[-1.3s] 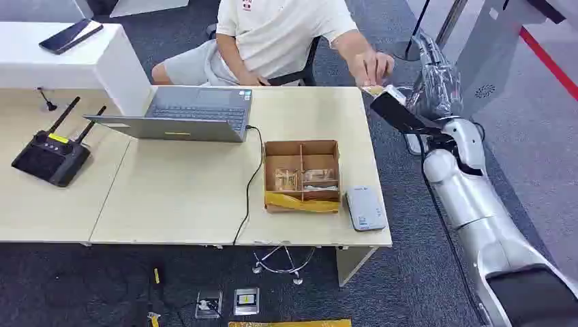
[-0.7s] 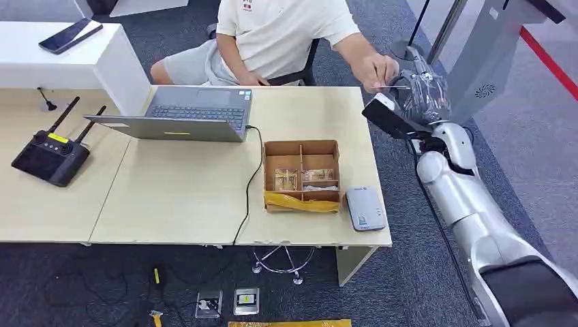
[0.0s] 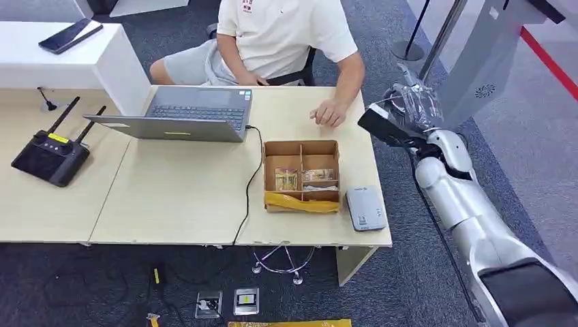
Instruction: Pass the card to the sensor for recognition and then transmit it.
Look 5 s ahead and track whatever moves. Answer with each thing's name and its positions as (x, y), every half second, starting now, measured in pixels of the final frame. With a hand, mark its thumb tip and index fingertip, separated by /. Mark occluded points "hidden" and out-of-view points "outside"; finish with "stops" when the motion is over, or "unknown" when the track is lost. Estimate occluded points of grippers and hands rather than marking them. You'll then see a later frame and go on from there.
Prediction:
yellow printed card: (388, 99) (387, 129) (385, 159) (384, 189) (375, 194) (366, 200) (372, 172) (389, 122) (365, 105) (359, 117) (337, 114)
robot hand: (387, 98)/(395, 89) (384, 129)/(393, 119) (382, 160)/(390, 150) (380, 191)/(388, 181) (371, 195)/(378, 185) (362, 200)/(367, 189) (369, 170)/(374, 159) (387, 118)/(393, 107) (366, 106)/(368, 92) (360, 118)/(361, 103) (372, 121)/(373, 93)
human hand on the right: (312, 116)/(317, 122) (308, 119)/(313, 125) (304, 122)/(310, 127) (301, 126)/(306, 130) (301, 126)/(306, 130) (302, 126)/(306, 130) (302, 125)/(306, 130) (302, 125)/(307, 130) (331, 100)/(340, 106) (346, 111)/(351, 119) (332, 114)/(333, 121)

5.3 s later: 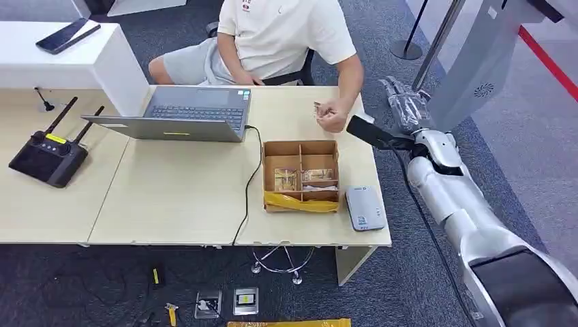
yellow printed card: (321, 110) (311, 120) (301, 130) stops
robot hand: (380, 121)/(382, 82) (389, 154)/(388, 116) (397, 188)/(395, 150) (374, 187)/(373, 149) (351, 186)/(351, 147) (331, 186)/(332, 147) (326, 189)/(324, 152) (321, 190)/(318, 157) (318, 189)/(318, 166) (316, 189)/(319, 175) (327, 166)/(329, 154)
human hand on the right: (320, 112)/(319, 119) (307, 121)/(307, 128) (294, 129)/(295, 137) stops

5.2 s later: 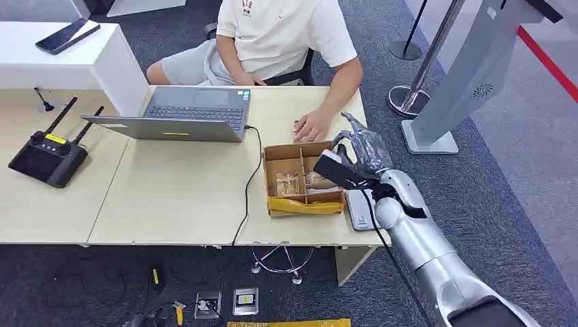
yellow printed card: (301, 130) (301, 130) (301, 130) (301, 130) (301, 130) (301, 130) (301, 130) (301, 130) hidden (301, 130) (288, 119)
green and yellow printed card: hidden (344, 103) hidden (343, 107) (335, 135) (325, 168) (319, 190) stops
robot hand: (335, 151)/(336, 139) (353, 111)/(353, 99) (351, 100)/(350, 88) (354, 119)/(347, 94) (455, 117)/(467, 67) outside outside outside outside outside outside
human hand on the right: (294, 131)/(295, 141) (324, 94)/(331, 109) (341, 95)/(351, 103) (344, 110)/(351, 117) (341, 123)/(345, 132) (330, 152)/(329, 166) (321, 176)/(317, 198) (304, 163)/(300, 182) (279, 140)/(271, 150) (287, 127)/(277, 135) (283, 110)/(278, 118)

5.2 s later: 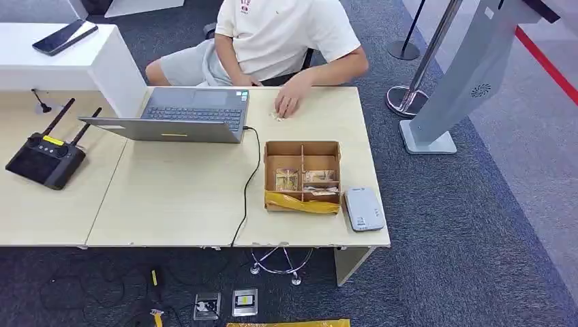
human hand on the left: (262, 86)/(253, 92) (248, 87)/(240, 94) (235, 89)/(227, 95) (229, 89)/(221, 96) stops
human hand on the right: (277, 104)/(277, 113) (261, 86)/(261, 96) (246, 68)/(245, 78) (241, 66)/(239, 75) (244, 73)/(241, 82) stops

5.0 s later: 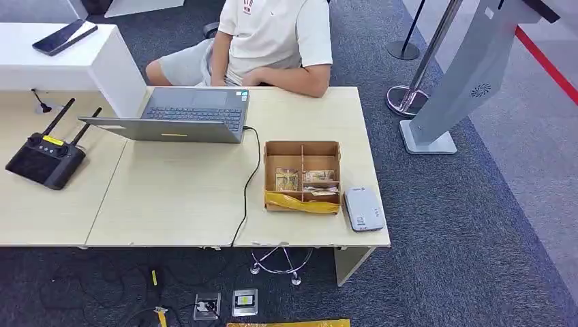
human hand on the left: (228, 89)/(219, 96) (228, 89)/(219, 96) (228, 89)/(219, 96) (228, 89)/(219, 96) (223, 79)/(216, 82) (216, 88)/(203, 98) (218, 89)/(201, 98) (199, 87)/(181, 86) (196, 88)/(182, 89) stops

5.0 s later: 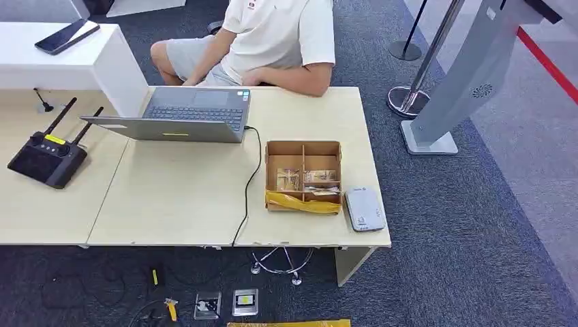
human hand on the left: (192, 88)/(182, 93) (190, 79)/(177, 85) (191, 69)/(180, 74) (195, 62)/(183, 68) (199, 59)/(187, 64) (201, 59)/(191, 64) (203, 59)/(195, 63) (202, 65)/(194, 71) (201, 71)/(192, 77) (201, 70)/(191, 74) (202, 66)/(190, 67)
human hand on the right: (246, 74)/(242, 83) (238, 74)/(232, 83) (235, 72)/(225, 80) (233, 68)/(225, 79) (228, 65)/(220, 77) (230, 61)/(221, 75) (232, 57)/(222, 73) (234, 55)/(225, 71) (236, 56)/(226, 70) (236, 62)/(228, 74) (233, 71)/(231, 82)

